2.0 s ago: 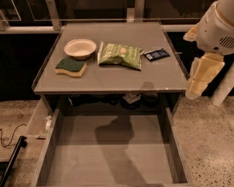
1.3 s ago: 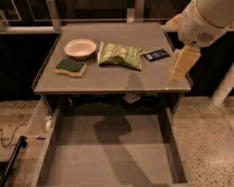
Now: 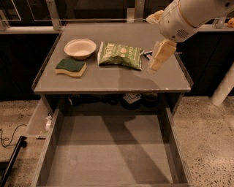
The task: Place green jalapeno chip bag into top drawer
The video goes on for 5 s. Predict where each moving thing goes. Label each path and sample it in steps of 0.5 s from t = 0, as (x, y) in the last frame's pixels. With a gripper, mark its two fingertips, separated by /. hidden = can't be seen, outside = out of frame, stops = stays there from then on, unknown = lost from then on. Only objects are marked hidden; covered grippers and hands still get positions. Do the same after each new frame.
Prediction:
robot gripper with yellow fingers: (151, 72)/(147, 20) (140, 68)/(141, 22) (131, 65)/(135, 25) (126, 64)/(133, 29) (124, 67)/(132, 34) (124, 71)/(132, 39) (124, 73)/(131, 43) (124, 69)/(130, 45) (123, 65)/(129, 47) (122, 62)/(128, 48) (123, 62)/(128, 49)

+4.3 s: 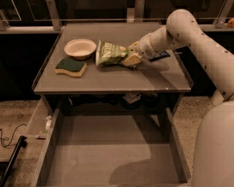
green jalapeno chip bag: (116, 54) (117, 54) (119, 54) (123, 54) (128, 55) (134, 62) (143, 81) (146, 100) (146, 117) (142, 120) (131, 131)
robot gripper with yellow fingers: (122, 62)/(128, 49) (123, 62)/(128, 48) (125, 62)/(131, 48) (129, 63)/(135, 47) (135, 65)/(141, 48) (142, 73)/(148, 55) (151, 93)/(156, 73) (154, 112)/(159, 91) (155, 129)/(158, 110) (151, 132)/(154, 113) (139, 141)/(142, 123)

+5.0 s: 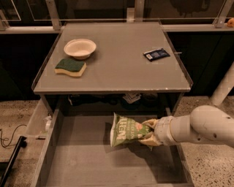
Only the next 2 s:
green jalapeno chip bag: (131, 131) (127, 132) (123, 134) (123, 135) (122, 138)
robot gripper with yellow fingers: (139, 141)/(142, 123) (135, 142)/(138, 125) (130, 143)/(134, 127) (130, 144)/(134, 127) (128, 148)/(132, 128)

